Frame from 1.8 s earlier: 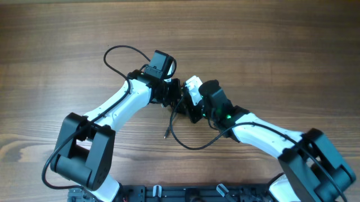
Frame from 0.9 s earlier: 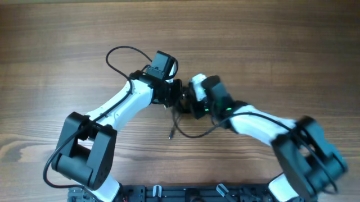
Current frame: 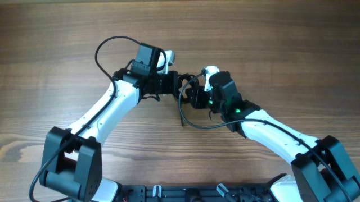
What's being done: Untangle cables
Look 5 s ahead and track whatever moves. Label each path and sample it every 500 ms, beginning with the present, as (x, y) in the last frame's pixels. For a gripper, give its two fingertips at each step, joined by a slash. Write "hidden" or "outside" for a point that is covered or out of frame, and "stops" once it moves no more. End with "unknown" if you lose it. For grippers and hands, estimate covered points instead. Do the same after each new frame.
thicker black cable: (184, 93) (182, 96) (180, 97) (180, 87) (180, 84) (179, 88) (179, 88) (180, 76) (175, 82) (173, 89) (173, 90)
thin black cable: (185, 88) (183, 93) (182, 94) (181, 85) (181, 82) (180, 86) (181, 86) (181, 75) (176, 81) (174, 88) (175, 91)
robot's left gripper: (180, 84)/(181, 84) (174, 89)/(175, 89) (180, 90)/(181, 90) (155, 73)/(156, 73) (170, 81)/(171, 81) (171, 90)/(171, 91) (157, 75)/(174, 81) (170, 88)/(180, 79) (171, 86)/(173, 86) (162, 82)/(163, 82) (166, 87)/(166, 87)
robot's right gripper: (187, 90)/(193, 90) (187, 86)/(194, 87) (188, 89)/(192, 90) (193, 89)/(194, 89) (198, 82)/(210, 89) (182, 91)/(188, 84) (189, 82)/(190, 82) (190, 75)/(191, 76) (179, 85)/(180, 85) (199, 86)/(201, 86) (174, 97)/(183, 94)

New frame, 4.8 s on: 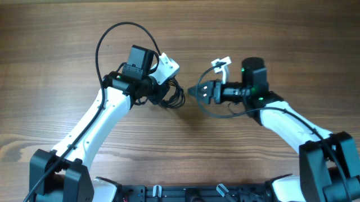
thicker black cable: (171, 94) (177, 85) (180, 78) (175, 80) (171, 85) (174, 88) (176, 89) (164, 83) (168, 94) (177, 99) (177, 97)
thin black cable: (172, 95) (178, 84) (181, 77) (176, 81) (172, 86) (175, 88) (176, 90) (165, 84) (168, 93) (176, 97) (177, 94)
robot's left gripper: (164, 86)/(165, 86) (159, 77)/(179, 93) (168, 94)/(179, 83) (170, 86)/(171, 86) (160, 84)/(161, 84) (163, 86)/(163, 86) (168, 88)/(169, 88) (148, 82)/(148, 82) (165, 86)/(165, 86) (160, 85)/(172, 87) (168, 96)/(174, 90)
robot's right gripper: (188, 91)/(197, 89) (185, 86)/(185, 86) (188, 82)/(189, 82) (180, 85)/(182, 86) (176, 91)/(181, 89) (182, 91)/(188, 89) (181, 90)/(184, 90) (176, 107)/(176, 107) (176, 91)/(190, 90) (188, 93)/(189, 93) (189, 92)/(190, 92)

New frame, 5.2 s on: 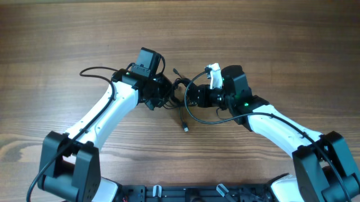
thicker black cable: (177, 97) (174, 93) (177, 95) (178, 95) (179, 93) (174, 93) (169, 89) (170, 94) (174, 102) (170, 104) (159, 93)
thin black cable: (177, 94) (177, 93) (178, 94) (179, 94) (181, 94) (180, 96) (178, 88) (177, 93) (176, 101) (172, 103) (164, 93)
robot's left gripper: (169, 99)/(174, 94) (157, 75)/(157, 75) (159, 90)/(166, 81) (175, 103)/(180, 99) (180, 97)/(180, 97) (151, 73)/(151, 73) (147, 89)/(158, 77) (173, 97)/(178, 89) (168, 92)/(168, 92) (168, 100)/(168, 100) (150, 91)/(150, 92)
robot's right gripper: (189, 92)/(190, 92) (190, 93)/(191, 93) (191, 94)/(192, 94) (191, 95)/(192, 95) (191, 95)/(192, 96) (192, 98)/(193, 98) (184, 90)/(185, 90) (185, 82)/(186, 83) (199, 87)/(204, 87) (178, 103)/(180, 101) (209, 81)/(210, 81)

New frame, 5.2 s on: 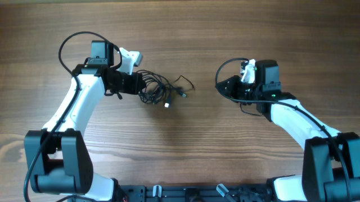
thicker black cable: (155, 88) (166, 94) (186, 91) (192, 90) (195, 91) (183, 92) (177, 94) (177, 94) (177, 94) (178, 91) (179, 87)
thin black cable: (161, 89) (170, 94) (195, 92) (203, 92) (204, 92) (193, 97) (186, 97) (186, 97) (186, 97) (187, 95) (187, 93)
robot's left gripper: (145, 85)/(145, 85) (165, 88)/(165, 88) (138, 69)/(141, 69) (177, 85)/(190, 85) (184, 98)/(184, 97) (173, 79)/(173, 79) (151, 95)/(165, 83) (159, 101)/(167, 86) (162, 95)/(169, 81) (165, 89)/(171, 76) (171, 82)/(180, 68)
robot's right gripper: (217, 85)/(220, 87) (175, 95)/(183, 98) (222, 91)/(231, 97) (219, 90)/(237, 96) (219, 91)/(238, 98) (192, 98)/(210, 105) (188, 97)/(207, 103) (189, 99)/(209, 106) stops

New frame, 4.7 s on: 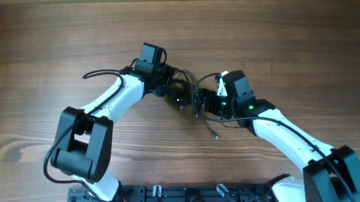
thicker black cable: (178, 90) (180, 86) (181, 82) (163, 81) (139, 80) (115, 80) (108, 72) (101, 65) (121, 98) stops
thin black cable: (187, 94) (188, 92) (188, 90) (173, 93) (154, 97) (136, 102) (176, 97) (217, 91) (210, 93) stops
robot's left gripper: (167, 86)/(173, 72) (177, 82)/(184, 72) (174, 74)/(174, 74) (188, 71)/(188, 71) (97, 42)/(97, 42) (99, 29)/(99, 29) (124, 32)/(124, 32) outside (105, 50)/(112, 32) (164, 68)/(177, 83) (170, 85)/(179, 97)
robot's right gripper: (190, 99)/(210, 105) (190, 99)/(210, 105) (192, 99)/(210, 105) (184, 82)/(197, 90) (217, 92)/(226, 100) (188, 82)/(206, 75) (172, 102)/(175, 103) (224, 87)/(229, 94) (216, 84)/(229, 95) (213, 87)/(230, 97) (213, 85)/(231, 96)

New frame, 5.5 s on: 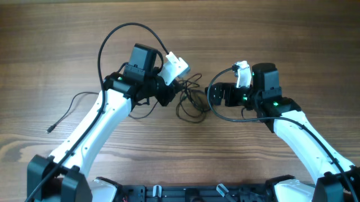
thicker black cable: (129, 104) (135, 113) (100, 93) (100, 95) (104, 100) (104, 97) (98, 92) (87, 85) (78, 78) (57, 64) (31, 49)
thin black cable: (192, 100) (203, 109) (204, 96) (199, 91) stops
robot's left gripper: (182, 89)/(182, 89) (192, 99)/(192, 99) (92, 58)/(92, 58) (85, 52)/(85, 52) (78, 105)/(79, 102) (83, 111)/(84, 103) (44, 50)/(44, 50) (73, 89)/(73, 89) (68, 106)/(64, 94) (47, 76)/(47, 76) (28, 50)/(28, 47)
robot's right gripper: (206, 90)/(225, 89) (205, 92)/(206, 91) (273, 97)/(273, 97) (239, 82)/(255, 91) (228, 91)/(249, 97) (228, 92)/(249, 98) (228, 94)/(249, 102) (228, 94)/(249, 103) (228, 95)/(249, 104) (228, 97)/(249, 106) (230, 97)/(250, 107)

